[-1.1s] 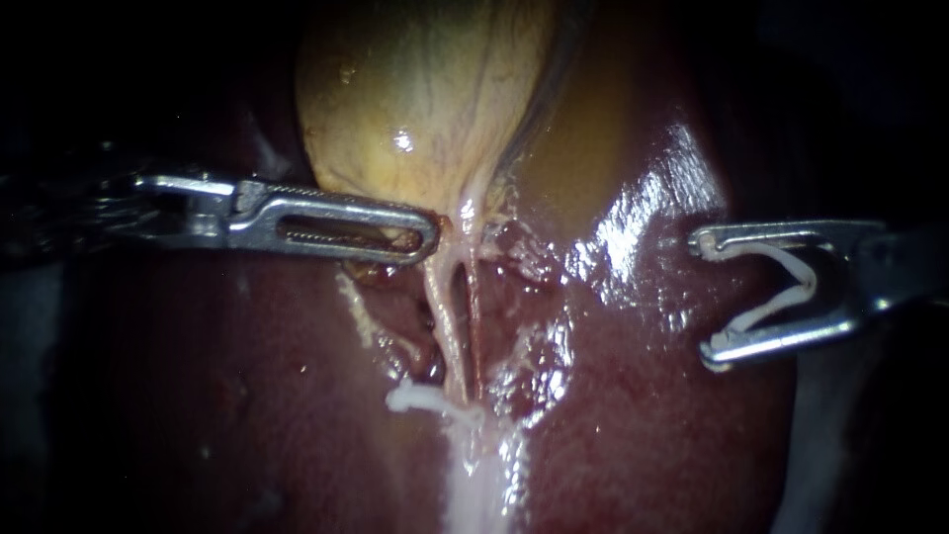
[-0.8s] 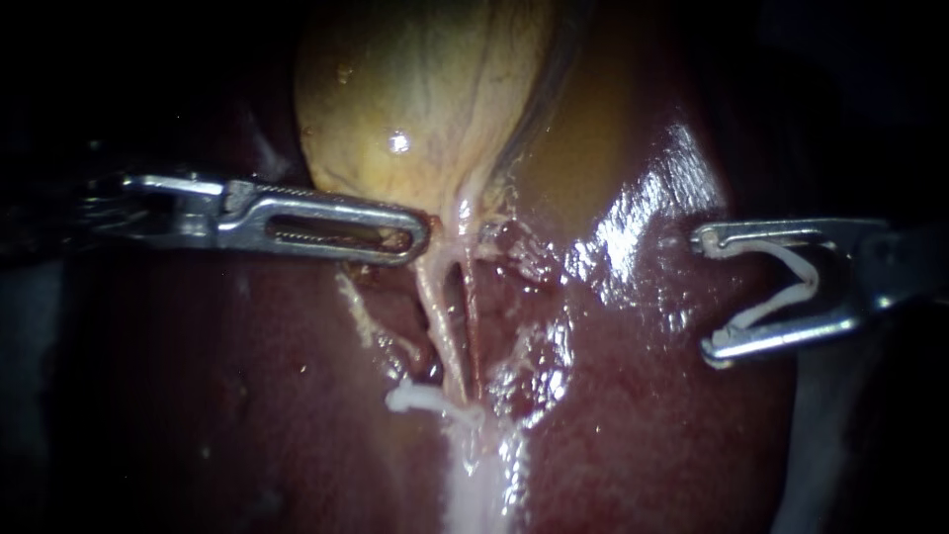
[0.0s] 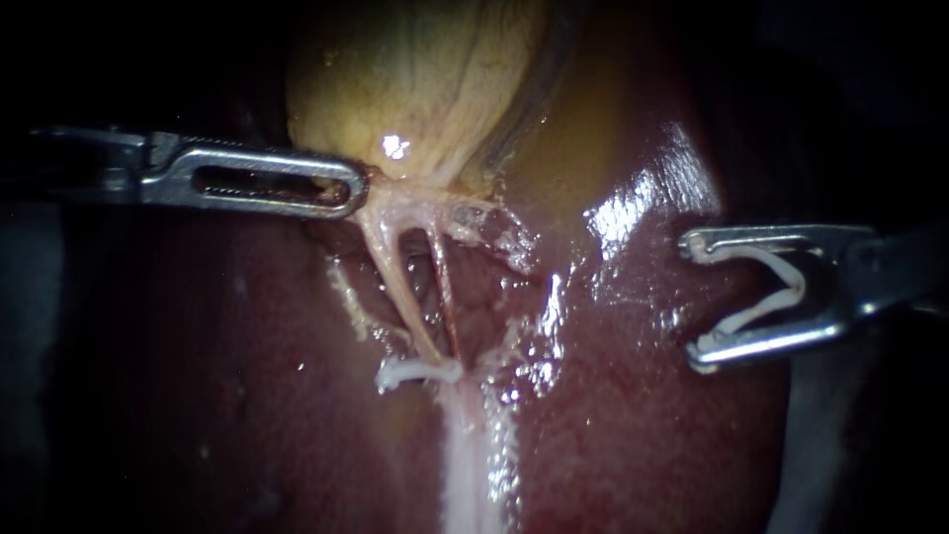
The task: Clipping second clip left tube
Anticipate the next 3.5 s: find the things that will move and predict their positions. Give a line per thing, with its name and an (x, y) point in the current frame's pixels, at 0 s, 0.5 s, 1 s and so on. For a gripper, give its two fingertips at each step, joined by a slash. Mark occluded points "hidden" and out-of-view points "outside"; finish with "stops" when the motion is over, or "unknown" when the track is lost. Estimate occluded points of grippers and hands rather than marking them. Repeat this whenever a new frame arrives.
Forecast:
white surgical clip: (756, 289) (638, 307) (525, 316) (479, 330) (443, 355) (417, 373) (402, 379) (397, 379)
right gripper: (682, 245)/(690, 359) (569, 264)/(571, 374) (464, 279)/(448, 378) (431, 292)/(409, 387) (404, 320)/(379, 409) (380, 343)/(355, 426) (358, 362)/(341, 416) (349, 373)/(340, 400)

